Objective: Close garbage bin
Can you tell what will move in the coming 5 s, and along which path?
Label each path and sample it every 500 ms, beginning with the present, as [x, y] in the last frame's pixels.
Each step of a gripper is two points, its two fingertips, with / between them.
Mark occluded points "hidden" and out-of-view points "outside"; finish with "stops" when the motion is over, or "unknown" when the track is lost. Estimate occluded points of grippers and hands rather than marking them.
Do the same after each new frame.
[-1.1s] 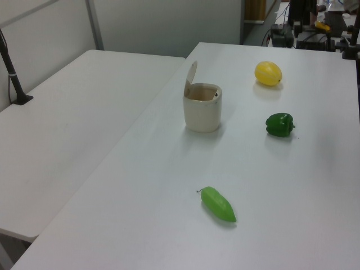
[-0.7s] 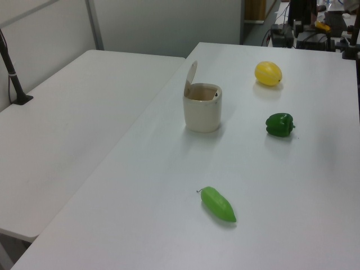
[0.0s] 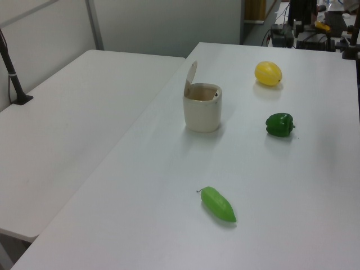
cream bin lid: [191, 79] [191, 79] [191, 79] [191, 79] [191, 79] [191, 79] [191, 79] [192, 80] [198, 84] [200, 88] [202, 92]
gripper: [308, 24]/[301, 31] [299, 20]/[290, 26] [277, 14]/[273, 16] [245, 21]/[245, 21] [210, 24]/[210, 24] [191, 43]/[191, 43] [190, 56]/[189, 56] [191, 63]/[191, 63] [205, 75]/[205, 75] [208, 83]/[208, 84] [209, 92]/[209, 92]

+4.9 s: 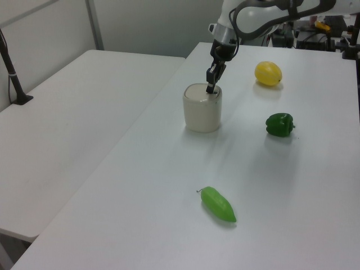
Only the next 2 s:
gripper: [209, 92]/[209, 92] [209, 93]/[209, 93] [212, 91]/[212, 91] [236, 74]/[235, 75] [273, 54]/[268, 61]

